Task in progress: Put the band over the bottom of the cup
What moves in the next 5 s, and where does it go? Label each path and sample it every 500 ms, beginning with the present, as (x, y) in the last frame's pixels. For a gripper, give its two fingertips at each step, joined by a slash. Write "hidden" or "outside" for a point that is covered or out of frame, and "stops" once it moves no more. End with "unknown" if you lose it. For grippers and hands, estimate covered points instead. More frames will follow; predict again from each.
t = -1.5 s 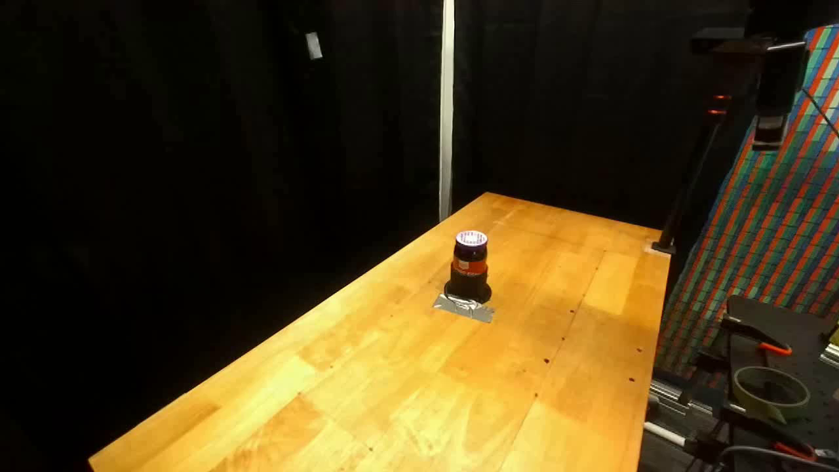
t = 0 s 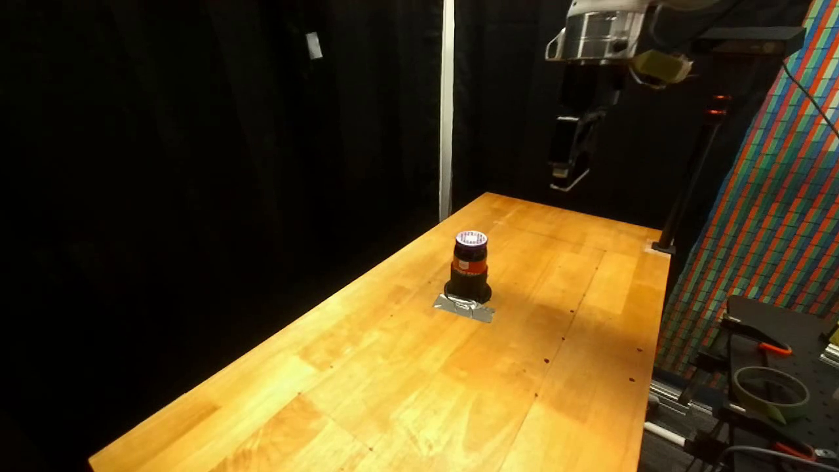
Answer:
thin white rubber band: (569, 181) (502, 209) (476, 220) (461, 226) (459, 231) (468, 237) (477, 241) (485, 244) (484, 250) (480, 257) (475, 257)
gripper: (577, 178)/(559, 191) (513, 205)/(492, 219) (488, 217)/(464, 229) (474, 225)/(449, 236) (470, 229)/(444, 241) (484, 239)/(458, 251) (489, 240)/(462, 251) (501, 248)/(475, 256) (517, 251)/(495, 260) (503, 266)/(480, 276) (510, 270)/(501, 274)

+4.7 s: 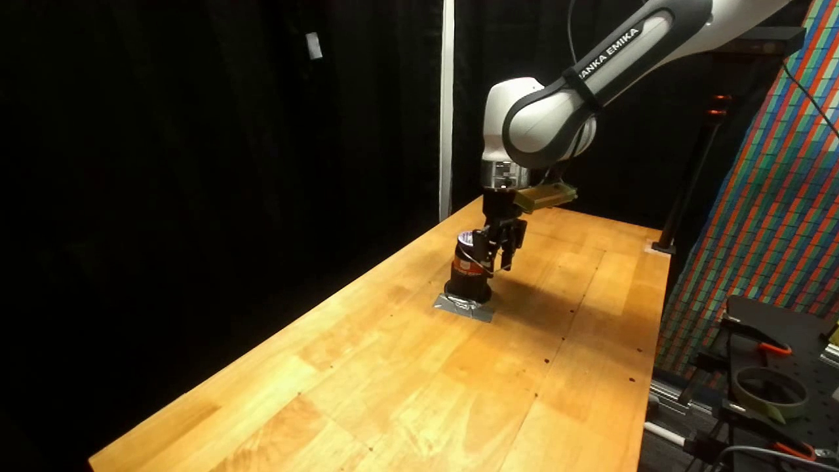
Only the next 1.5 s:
gripper: (506, 269)/(489, 276) (505, 269)/(503, 270) (497, 259)/(494, 259) (500, 242)/(498, 242)

